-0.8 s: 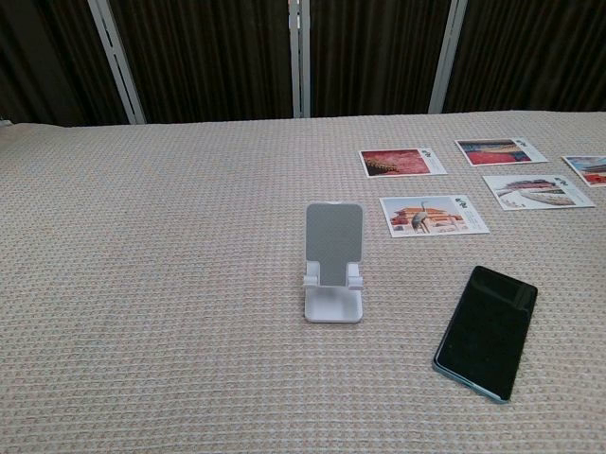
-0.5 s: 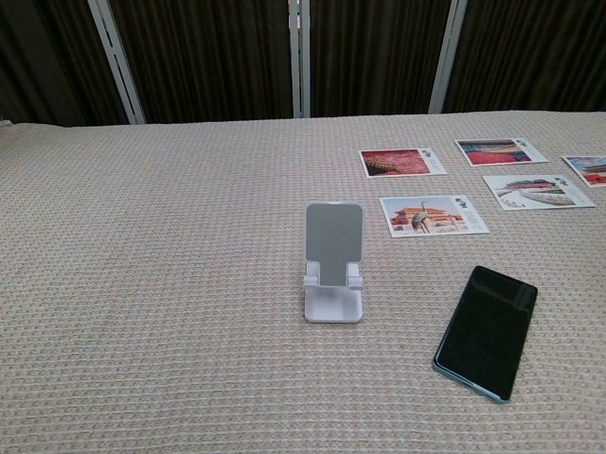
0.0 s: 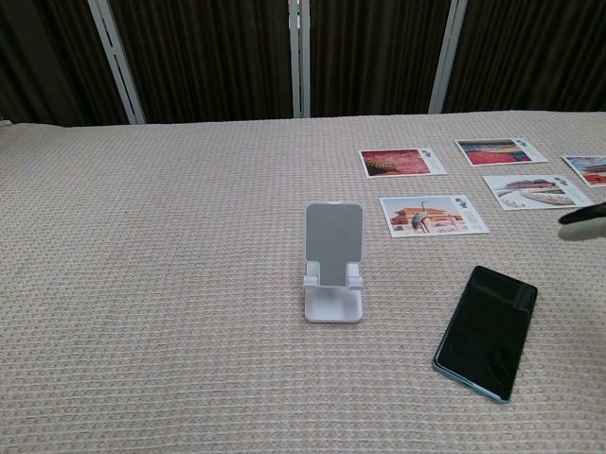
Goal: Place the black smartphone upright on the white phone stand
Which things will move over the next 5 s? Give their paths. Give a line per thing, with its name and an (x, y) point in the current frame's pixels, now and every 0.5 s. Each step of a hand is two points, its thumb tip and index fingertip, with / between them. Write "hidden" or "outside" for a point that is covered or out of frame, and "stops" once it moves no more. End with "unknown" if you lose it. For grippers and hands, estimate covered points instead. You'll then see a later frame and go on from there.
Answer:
black smartphone: (487, 332) (487, 332) (487, 332) (489, 327) (483, 282) (441, 188) (371, 154) (320, 184) (327, 198) (339, 207) (332, 207)
five-fingered robot hand: (604, 307)/(559, 234) (579, 384)/(445, 315) (543, 377)/(431, 319) (530, 368)/(437, 321) (514, 320)/(431, 288) (472, 238)/(383, 220) (404, 223)/(313, 209) (357, 252)/(269, 243) (363, 260)/(280, 253) (374, 266)/(294, 262) (377, 271)/(269, 265)

